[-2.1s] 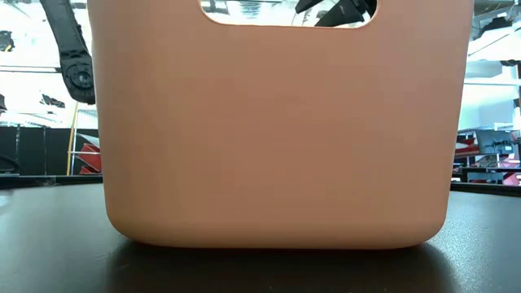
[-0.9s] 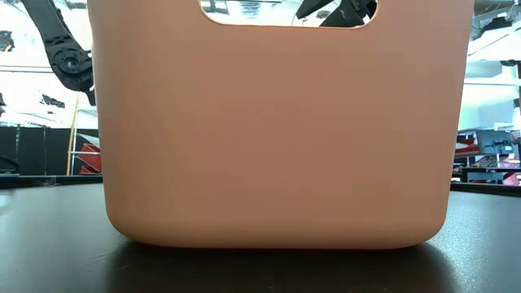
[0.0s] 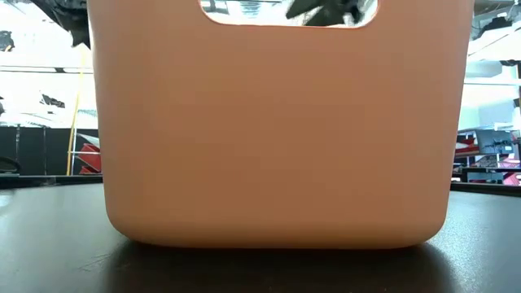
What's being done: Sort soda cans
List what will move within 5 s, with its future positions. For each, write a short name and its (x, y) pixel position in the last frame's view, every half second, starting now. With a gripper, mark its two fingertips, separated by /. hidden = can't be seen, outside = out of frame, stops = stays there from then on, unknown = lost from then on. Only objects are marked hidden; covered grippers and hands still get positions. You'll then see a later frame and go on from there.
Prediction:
left gripper: outside outside outside outside outside outside outside outside (236, 85)/(212, 90) (242, 94)/(217, 98) (246, 96)/(221, 100)
right gripper: (287, 16)/(303, 28) outside outside outside outside outside (277, 53)/(297, 63) (286, 46)/(305, 56) (295, 38)/(312, 49) (292, 33)/(308, 44) (281, 37)/(296, 48)

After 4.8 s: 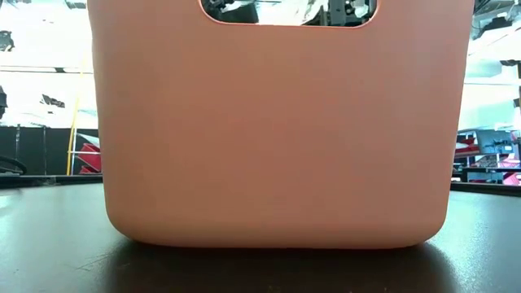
white and blue soda can: hidden hidden hidden hidden hidden hidden hidden (276, 25) (277, 14) (279, 2) (278, 4)
left gripper: (244, 98)/(220, 102) (248, 94)/(224, 98) (248, 94)/(224, 98) (250, 92)/(229, 96) (252, 90)/(234, 94) (252, 72)/(238, 76) (252, 44)/(240, 48) (253, 21)/(242, 27) (259, 10)/(247, 15) (265, 0)/(252, 2) (265, 0)/(252, 2)
right gripper: (289, 32)/(305, 42) (269, 45)/(281, 55) (273, 43)/(285, 54) (273, 41)/(285, 52) (273, 40)/(285, 50) (271, 32)/(283, 42) (276, 21)/(286, 30) (301, 12)/(309, 17) (297, 16)/(312, 9) (293, 20)/(315, 0) (293, 20)/(314, 0)

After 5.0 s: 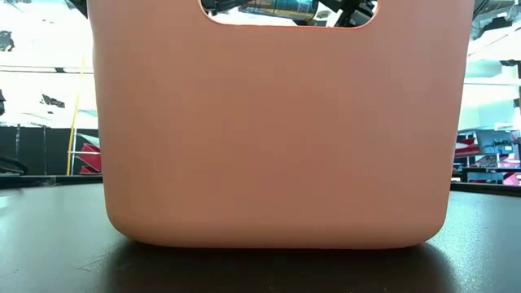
white and blue soda can: (278, 4) (259, 10) hidden hidden hidden hidden hidden hidden hidden hidden hidden
left gripper: (265, 0)/(252, 2) (252, 22)/(240, 10) outside outside outside outside outside outside outside outside outside
right gripper: (293, 20)/(314, 0) (292, 24)/(314, 0) (303, 9)/(309, 14) (302, 14)/(309, 18) (302, 19)/(309, 22) (302, 21)/(308, 24) (301, 22)/(308, 24) (301, 23)/(308, 24) outside outside outside

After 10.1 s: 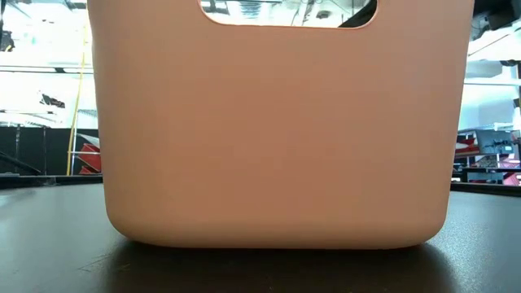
right gripper: outside outside outside outside (247, 16)/(259, 22) (201, 13)/(214, 22) (187, 14)/(199, 23) (173, 14)/(185, 24) outside outside outside

